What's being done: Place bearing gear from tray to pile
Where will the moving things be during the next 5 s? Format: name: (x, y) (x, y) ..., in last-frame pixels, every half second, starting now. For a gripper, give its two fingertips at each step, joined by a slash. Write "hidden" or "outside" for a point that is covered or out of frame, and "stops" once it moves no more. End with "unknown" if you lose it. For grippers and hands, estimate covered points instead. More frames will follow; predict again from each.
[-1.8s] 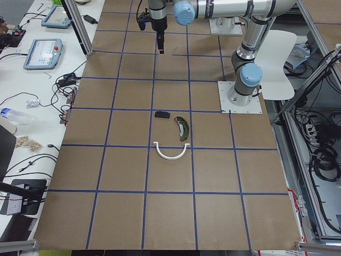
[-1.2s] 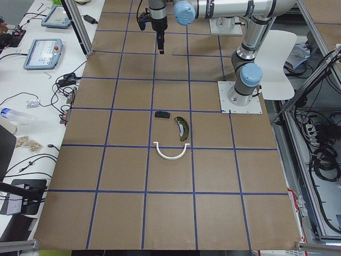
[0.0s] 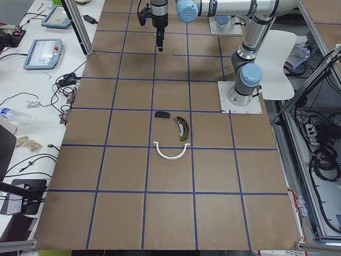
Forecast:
robot's left gripper: (161, 52)/(162, 41) (161, 50)/(162, 39) (160, 50)/(161, 39) (159, 53)/(160, 42) (159, 54)/(161, 43) (157, 56)/(158, 45) (153, 54)/(153, 44) (153, 54)/(153, 45) (154, 57)/(154, 49) (158, 61)/(159, 52) (161, 62)/(161, 55)
robot's right gripper: outside (153, 9)/(152, 8) (152, 40)/(152, 38) (158, 53)/(157, 51) (156, 47)/(155, 39) (155, 16)/(153, 9) outside outside outside outside outside

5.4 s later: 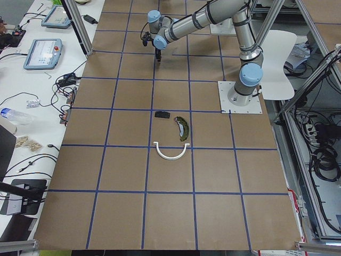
small black bearing gear: (159, 60) (159, 59) (157, 57) (158, 69) (159, 85) (160, 100) (162, 113) (163, 120) (164, 123) stops
small black bearing gear: hidden hidden hidden hidden hidden (161, 11) (164, 28) (165, 43) (166, 54) hidden hidden
robot's left gripper: (159, 62)/(160, 55) (160, 61)/(160, 57) (158, 58)/(159, 57) (152, 63)/(152, 62) (150, 78)/(150, 76) (158, 99)/(158, 97) (164, 116)/(165, 114) (163, 124)/(164, 122) (165, 125)/(165, 123) (164, 127)/(165, 120) (154, 124)/(157, 111)
robot's right gripper: outside outside outside outside outside (161, 4)/(161, 3) (163, 28)/(164, 26) (167, 51)/(167, 49) (166, 57)/(167, 55) (161, 48)/(162, 41) (158, 14)/(158, 6)

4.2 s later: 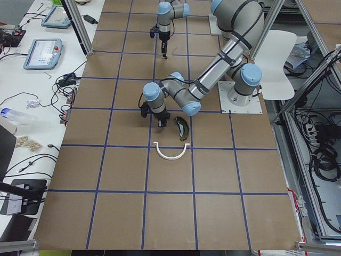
small black bearing gear: (166, 58) hidden hidden hidden (166, 58) (166, 58) (165, 60) (165, 60) (163, 59) (161, 57) (153, 69)
robot's left gripper: (165, 125)/(165, 123) (163, 128)/(164, 118) (149, 116)/(152, 104) (144, 83)/(146, 73) (152, 66)/(153, 56) (159, 59)/(161, 50) (164, 62)/(167, 53) (165, 63)/(167, 55) (165, 61)/(166, 57) (162, 58)/(163, 56) (150, 68)/(151, 65)
robot's right gripper: (165, 57)/(166, 53) (158, 39)/(159, 31) (160, 3)/outside outside outside outside outside stops

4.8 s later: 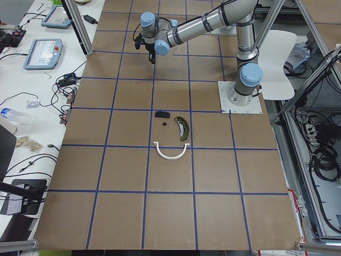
small black bearing gear: (153, 62) (153, 85) (152, 108) (153, 120) (156, 123) (159, 126) (161, 127) stops
robot's left gripper: (154, 63)/(154, 61) (145, 85)/(146, 82) (149, 111)/(149, 108) (155, 124)/(155, 121) (158, 127)/(159, 124) (160, 127)/(161, 124) (161, 127)/(162, 124) (161, 129)/(162, 123) (156, 129)/(159, 120) (146, 108)/(147, 96) (142, 75)/(143, 63)

